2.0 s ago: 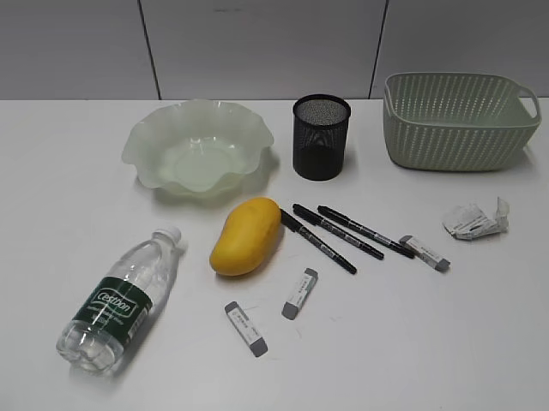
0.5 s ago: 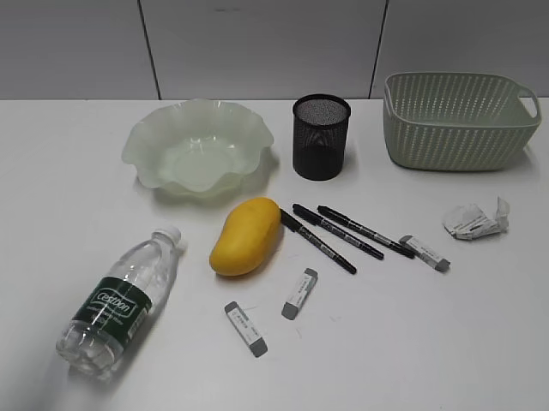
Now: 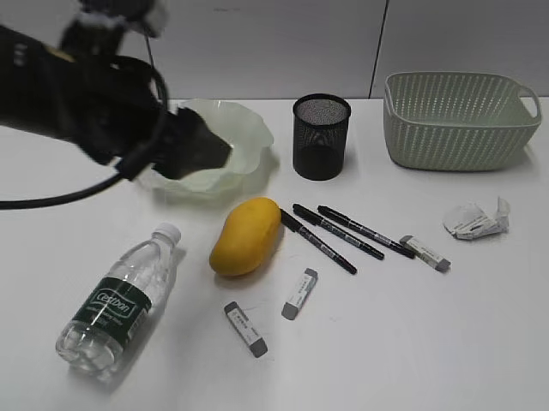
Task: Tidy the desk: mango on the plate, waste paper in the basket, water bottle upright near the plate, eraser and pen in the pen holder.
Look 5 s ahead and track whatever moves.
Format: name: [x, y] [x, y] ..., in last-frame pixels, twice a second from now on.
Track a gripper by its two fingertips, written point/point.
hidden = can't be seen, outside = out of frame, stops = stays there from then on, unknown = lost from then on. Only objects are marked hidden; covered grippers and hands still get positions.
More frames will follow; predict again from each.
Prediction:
yellow mango: [245, 236] [245, 236] [246, 237] [245, 236] [221, 177] [198, 120] [204, 136] [208, 149] stops
robot's left gripper: [182, 133]/[221, 153] [219, 212]/[257, 228] [221, 224]/[265, 242] [228, 242]/[265, 255] [225, 128]/[264, 142] [184, 129]/[220, 137] [176, 112]/[215, 121] outside/[11, 116] outside stops
robot's right gripper: outside outside outside outside outside outside outside outside outside outside [473, 205]/[518, 209]

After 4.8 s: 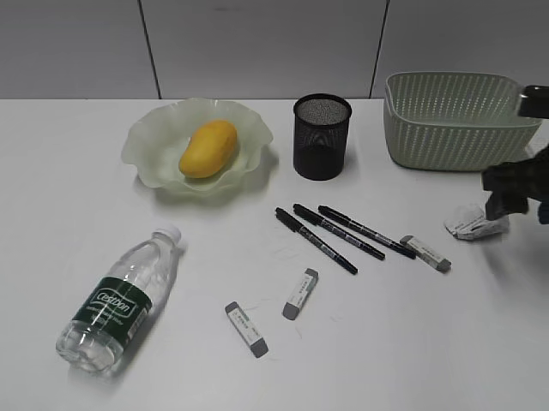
crumpled white paper: [476, 221] [478, 224] [510, 63] [492, 84] [475, 106] [466, 118] stops
clear water bottle with green label: [120, 301] [120, 301] [120, 301] [120, 301] [120, 301] [120, 301] [118, 303] [123, 272] [144, 186] [158, 208] [163, 218]
robot's left gripper: outside outside outside outside outside outside/[15, 206] [118, 216]/[163, 229] [143, 228]/[169, 235] [130, 142]/[159, 154] [151, 166]/[180, 181] [97, 87]/[140, 104]
robot's right gripper: [499, 210]/[547, 214] [484, 220]/[502, 221] [539, 38]/[540, 38] [489, 51]/[537, 45] outside outside stops

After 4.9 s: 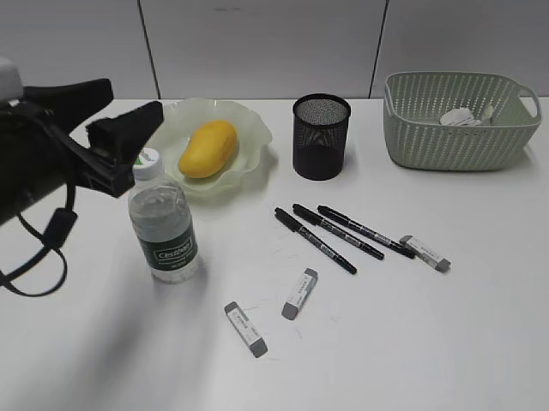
black marker pen: [365, 231] [365, 231] [365, 231] [365, 231] [365, 231] [364, 222] [358, 110] [337, 43] [323, 109] [323, 140] [321, 140]
robot's left gripper: [111, 92]/[154, 111] outside outside outside outside outside outside outside outside outside outside
robot's right gripper: outside outside outside [459, 191]/[492, 182] [348, 211]/[368, 195] [343, 223]/[352, 216] [331, 48]/[339, 45] [317, 38]/[325, 37] [307, 69]/[339, 63] [460, 135]/[502, 117] outside

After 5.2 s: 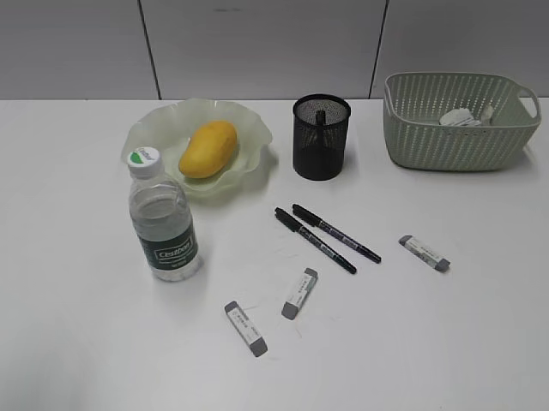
black marker pen: [316, 241] [316, 241] [316, 241] [316, 241] [314, 241] [306, 239] [336, 156] [351, 64] [346, 54] [335, 78] [323, 120]
robot's left gripper: outside [75, 17]/[100, 27] [319, 175]/[365, 190] [297, 216]/[329, 212] [290, 230]/[314, 226] [302, 224]/[308, 223] [336, 135]/[342, 134] [361, 42]/[367, 43] [354, 28]/[358, 29] [341, 60]/[348, 64] [323, 26]/[341, 30]

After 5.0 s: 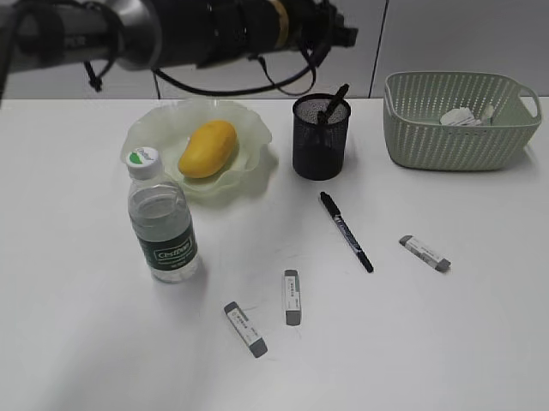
black marker pen: [346, 231] [346, 231] [346, 231] [346, 231] [346, 231] [346, 231] [347, 200] [347, 116] [324, 90] [317, 128] [317, 128]
robot's left gripper: [319, 14]/[337, 18] outside outside outside stops
robot's right gripper: outside outside outside outside [444, 203]/[476, 192] [329, 202]/[353, 196] [337, 218]/[344, 215] [345, 27]/[353, 24] [316, 51]/[324, 49] [319, 36]/[355, 29] [516, 212]/outside

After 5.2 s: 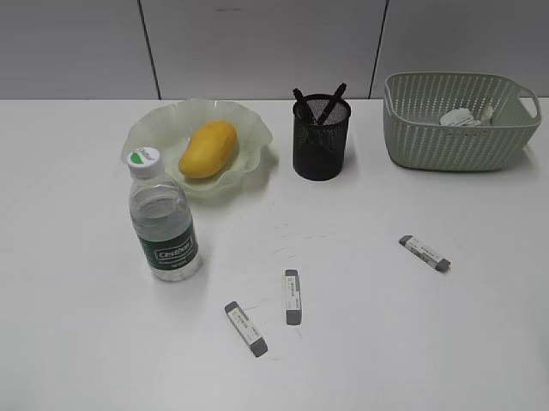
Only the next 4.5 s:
grey eraser with white sleeve: [246, 329] [246, 329] [246, 329] [246, 329] [246, 329] [244, 330] [265, 296] [330, 122] [328, 77] [326, 88]
robot's left gripper: outside outside [112, 190]/[129, 202] [258, 298]/[288, 317] [235, 278]/[280, 277] [224, 322]/[264, 313] [242, 313]/[254, 311] [339, 89]/[352, 90] [329, 45]/[339, 47] [327, 65]/[345, 69]

